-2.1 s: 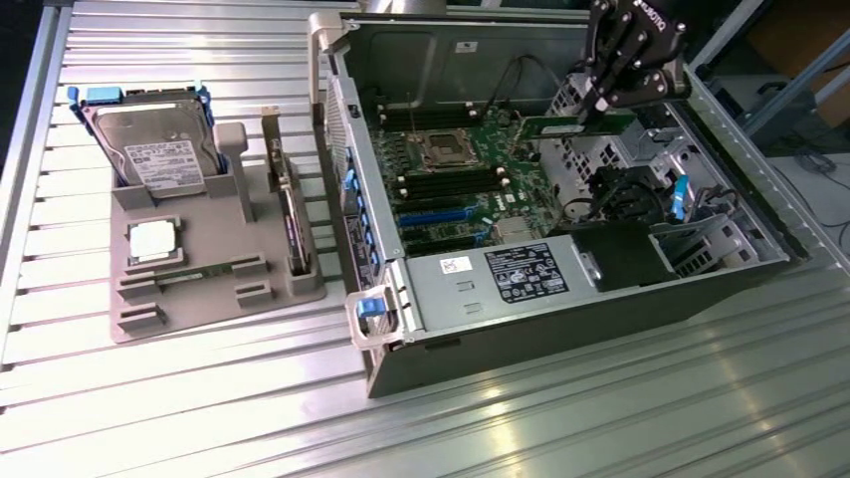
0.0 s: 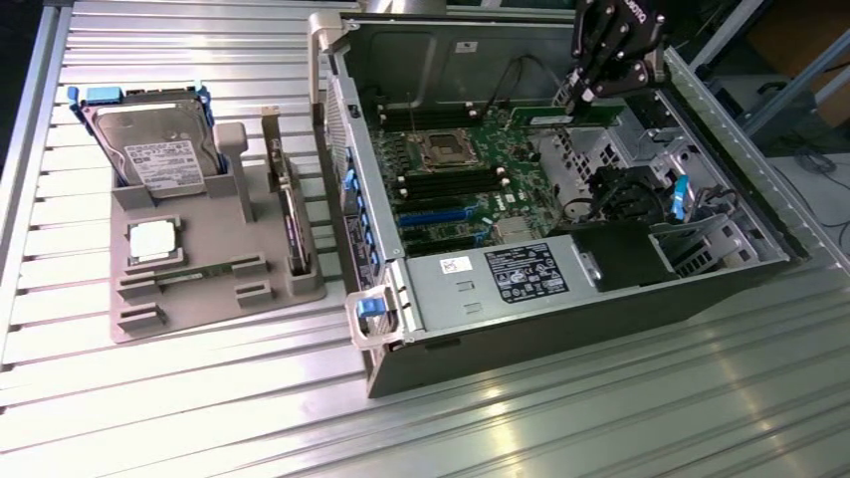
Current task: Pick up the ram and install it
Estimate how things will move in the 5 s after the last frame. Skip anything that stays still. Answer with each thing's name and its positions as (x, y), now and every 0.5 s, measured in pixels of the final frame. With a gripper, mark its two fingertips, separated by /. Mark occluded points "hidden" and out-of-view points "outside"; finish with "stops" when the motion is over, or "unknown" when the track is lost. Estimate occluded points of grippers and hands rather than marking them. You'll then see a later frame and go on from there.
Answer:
green RAM stick: (567, 116) (546, 130) (528, 139) (512, 143) (497, 146) (492, 150) (486, 153) (482, 157) (476, 160) (471, 165) (465, 171)
gripper: (572, 104)/(573, 106) (550, 116)/(551, 118) (538, 127)/(538, 129) (518, 130)/(519, 132) (504, 131)/(504, 133) (498, 134)/(499, 135) (493, 139)/(494, 141) (486, 144)/(486, 145) (480, 146)/(481, 147) (474, 152)/(475, 153) (470, 158)/(470, 159)

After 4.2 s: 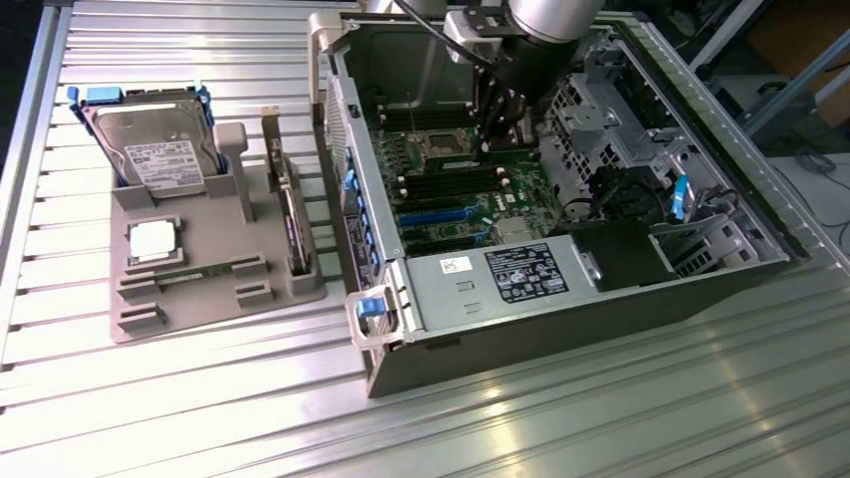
green RAM stick: (474, 161) (468, 167) (464, 173) (460, 177) (460, 177) (460, 177) (459, 178) stops
gripper: (478, 148)/(478, 150) (473, 154)/(473, 155) (468, 160)/(468, 162) (464, 165)/(465, 166) stops

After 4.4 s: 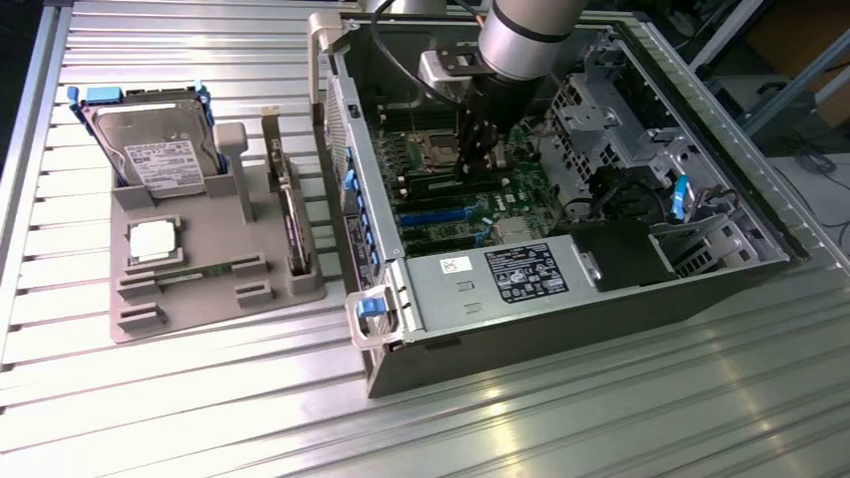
gripper: (458, 166)/(459, 168) (459, 167)/(459, 169) (458, 169)/(459, 171) (458, 164)/(460, 171) (464, 151)/(464, 151) (488, 150)/(488, 150) (515, 148)/(515, 149) (536, 143)/(537, 144) (549, 125)/(549, 125) (549, 125)/(549, 125) (542, 127)/(542, 128)

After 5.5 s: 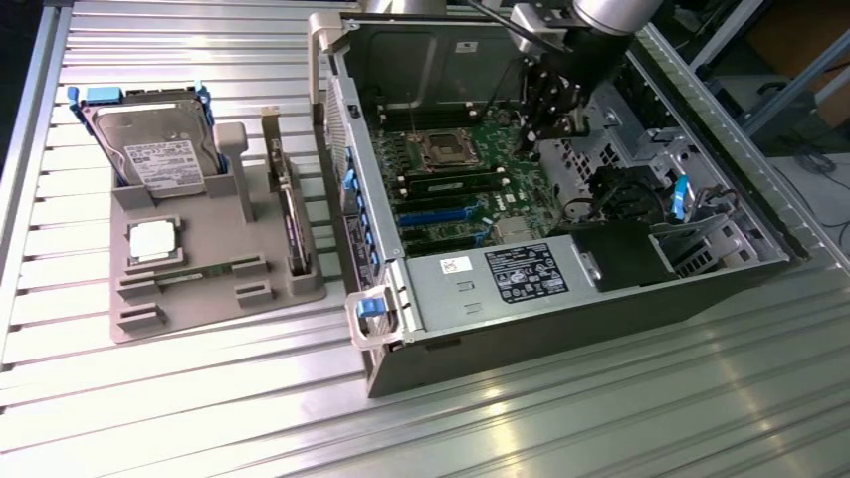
gripper: (524, 138)/(525, 138) (518, 145)/(518, 145) (511, 152)/(511, 152) (505, 160)/(505, 160) (502, 163)/(502, 164) (504, 161)/(504, 161) (479, 161)/(479, 162) (437, 166)/(437, 166) (426, 170)/(426, 171) (423, 174)/(423, 174) (432, 161)/(432, 162)

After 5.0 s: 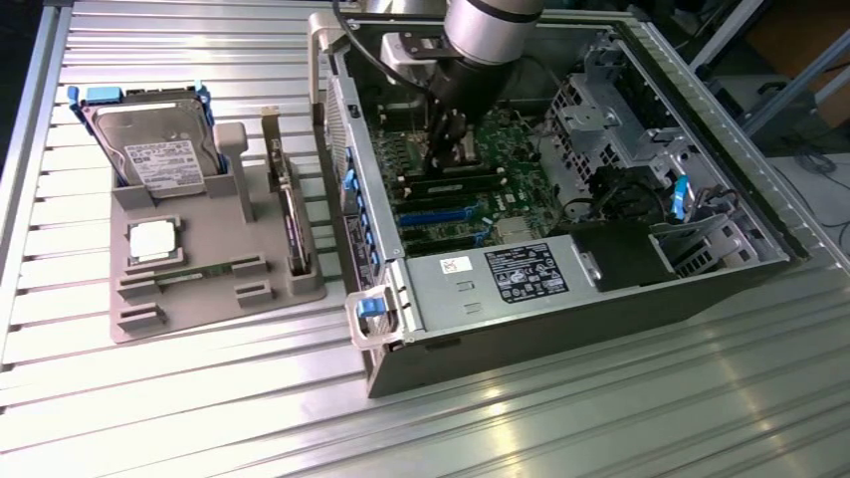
gripper: (432, 161)/(432, 162) (452, 160)/(452, 160) (486, 157)/(486, 157) (514, 155)/(514, 155) (531, 152)/(531, 152) (546, 133)/(546, 133) (551, 124)/(551, 124) stops

